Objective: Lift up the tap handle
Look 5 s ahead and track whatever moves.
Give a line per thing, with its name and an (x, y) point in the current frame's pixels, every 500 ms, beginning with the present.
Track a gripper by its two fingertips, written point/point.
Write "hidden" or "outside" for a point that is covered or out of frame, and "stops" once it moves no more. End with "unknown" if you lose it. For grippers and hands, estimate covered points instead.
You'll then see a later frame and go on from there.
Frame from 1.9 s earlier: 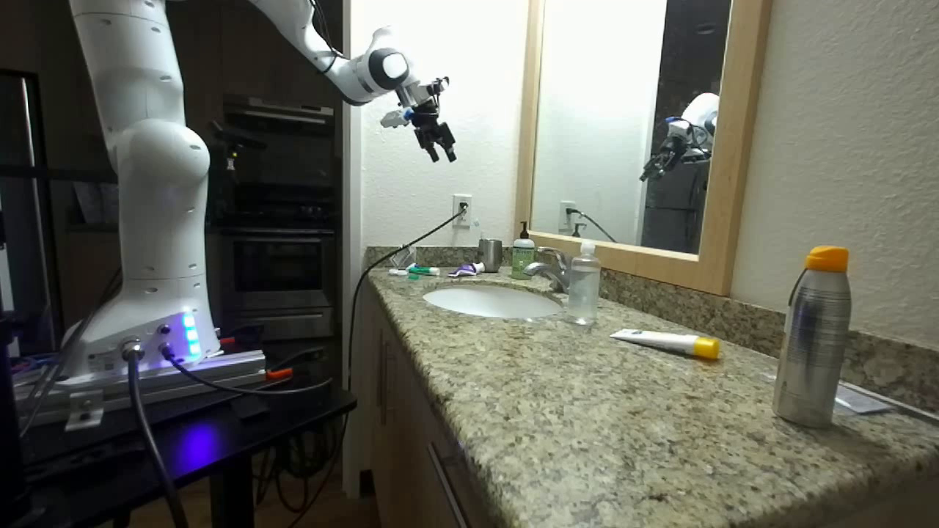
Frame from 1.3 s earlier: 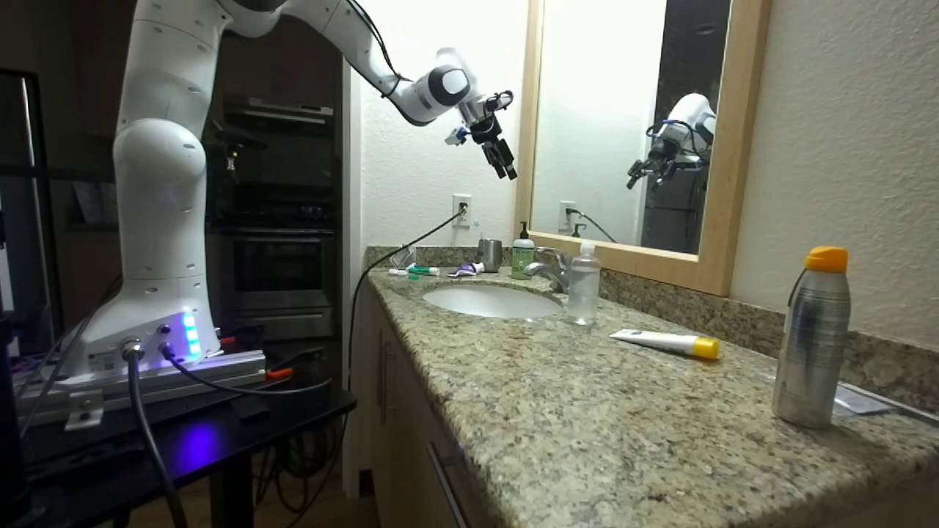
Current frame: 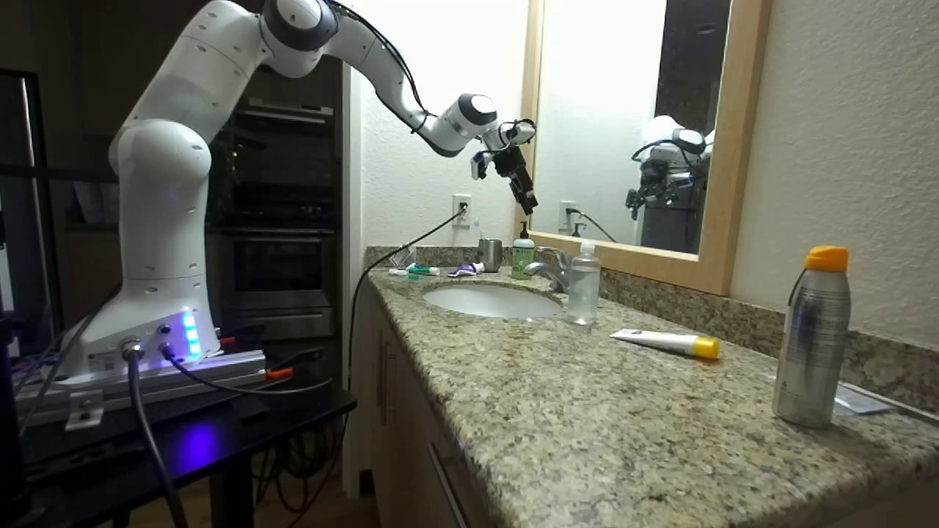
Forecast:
gripper: (534, 207)/(529, 214) (542, 219)/(537, 226) (541, 231)/(533, 237) (535, 237)/(526, 243) (538, 241)/(529, 247) (529, 247)/(523, 252) (521, 243)/(517, 246) (526, 259)/(526, 258) (539, 243)/(538, 243) (530, 226)/(532, 239) (513, 240)/(508, 255)

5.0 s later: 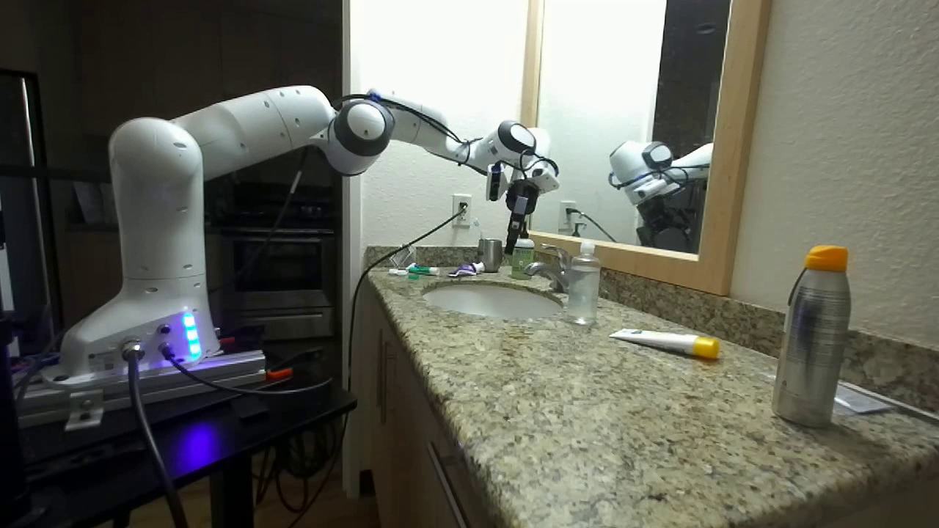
gripper: (513, 240)/(508, 255) (518, 233)/(515, 241) (517, 234)/(515, 241) (522, 235)/(521, 236) (532, 237)/(528, 238) (532, 237)/(528, 238) (542, 257)/(530, 256) (549, 268)/(536, 265) (554, 263)/(542, 260) stops

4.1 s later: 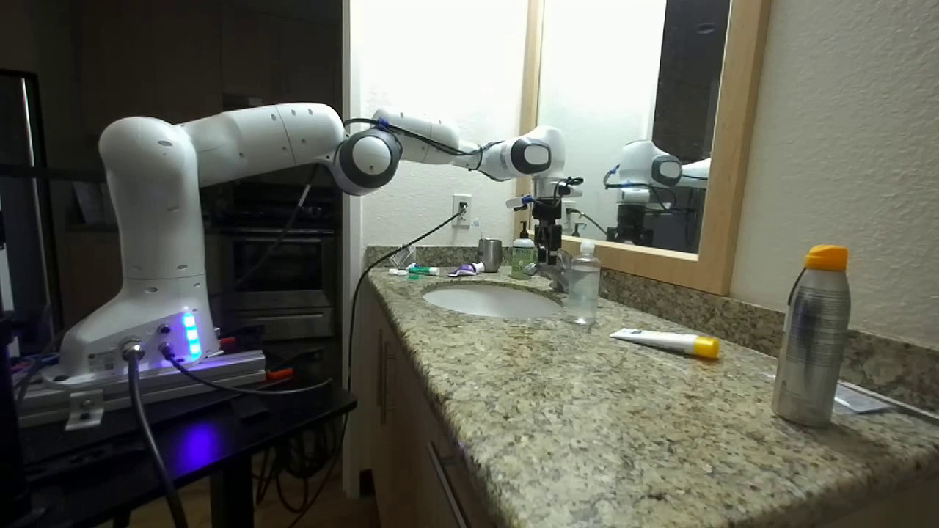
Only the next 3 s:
gripper: (552, 265)/(541, 263) (549, 265)/(544, 264) (549, 259)/(545, 258) (551, 254)/(548, 251) (553, 246)/(549, 243) (562, 228)/(552, 221) (580, 199)/(563, 195)

